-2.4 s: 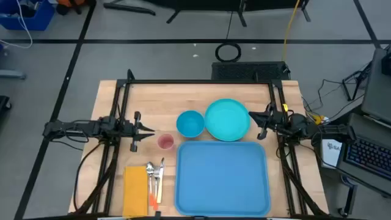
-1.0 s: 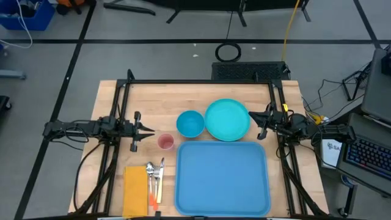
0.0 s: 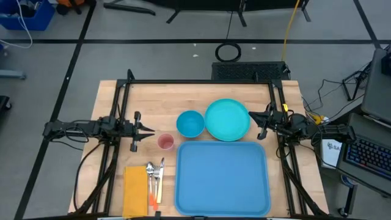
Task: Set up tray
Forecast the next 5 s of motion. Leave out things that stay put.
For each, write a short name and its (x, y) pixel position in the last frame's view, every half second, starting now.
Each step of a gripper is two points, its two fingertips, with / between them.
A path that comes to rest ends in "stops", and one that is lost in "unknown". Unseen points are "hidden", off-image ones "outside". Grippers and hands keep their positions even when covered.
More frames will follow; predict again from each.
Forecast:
robot's right gripper: (252, 111)/(252, 111) (252, 111)/(252, 111) (252, 111)/(252, 111) (252, 111)/(252, 111) (252, 111)/(252, 111) (252, 111)/(252, 111) (252, 111)/(252, 111) (251, 112)/(251, 112) (254, 107)/(254, 107) (248, 117)/(248, 117) (231, 125)/(232, 118)

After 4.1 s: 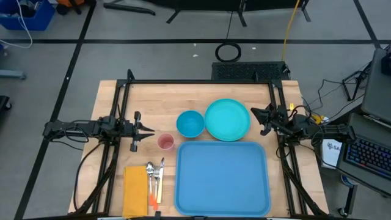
teal plate: (227, 120) (227, 120) (227, 120) (227, 120) (227, 120) (227, 120) (227, 120) (227, 120) (226, 118) (227, 115) (238, 111)
robot's right gripper: (254, 108)/(254, 108) (244, 117)/(244, 117) (227, 129)/(228, 119) (222, 137)/(224, 128) (234, 142)/(235, 133) (241, 143)/(242, 134) (240, 140)/(241, 131) (240, 140)/(240, 132) (238, 137)/(239, 129) (237, 133)/(238, 130) (236, 131)/(236, 131)

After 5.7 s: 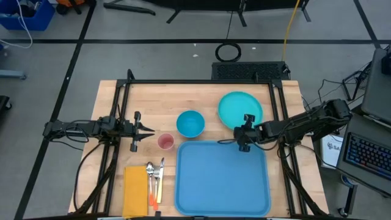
teal plate: (241, 111) (230, 118) (229, 126) (226, 136) (224, 149) (225, 160) (226, 167) (227, 174) (227, 178) stops
robot's right gripper: (235, 131)/(235, 131) (230, 135)/(230, 135) (232, 142)/(232, 142) (229, 155)/(229, 155) (228, 173)/(228, 173) (225, 188)/(225, 188) (226, 198)/(226, 197) (228, 201)/(228, 201) (226, 208)/(226, 208) (225, 213)/(225, 213) (222, 208)/(222, 208)

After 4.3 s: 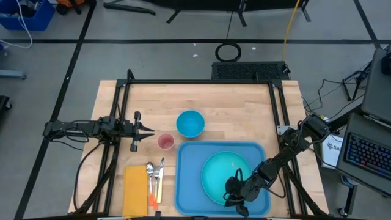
robot's right gripper: (225, 209)/(225, 209) (224, 211)/(224, 211) (218, 191)/(218, 191) (207, 162)/(207, 160) (200, 145)/(201, 134) (197, 139)/(197, 127) (192, 142)/(192, 131) (194, 138)/(195, 130) (195, 137)/(196, 134) (195, 134)/(195, 134) (195, 134)/(195, 134)

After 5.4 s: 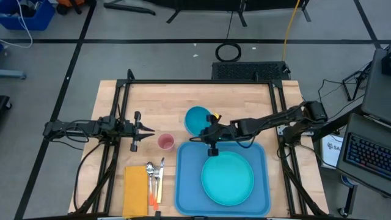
blue bowl: (199, 121) (201, 130) (207, 142) (214, 152) (222, 162) (229, 172) (230, 174) (230, 176) (230, 177) stops
robot's right gripper: (197, 136)/(197, 136) (201, 147)/(201, 147) (207, 159)/(207, 159) (215, 172)/(215, 172) (224, 181)/(224, 181) (230, 190)/(230, 190) (232, 193)/(232, 193) (230, 197)/(230, 196) (230, 198)/(230, 197) (229, 199)/(229, 198) (228, 198)/(228, 194)

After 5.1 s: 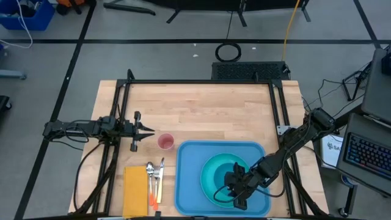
robot's right gripper: (228, 199)/(228, 193) (228, 201)/(228, 194) (217, 188)/(215, 181) (202, 167)/(200, 160) (197, 152)/(196, 146) (189, 143)/(188, 137) (174, 139)/(172, 133) (174, 140)/(172, 134) (175, 143)/(173, 137) (174, 146)/(172, 141) (171, 148)/(169, 143)

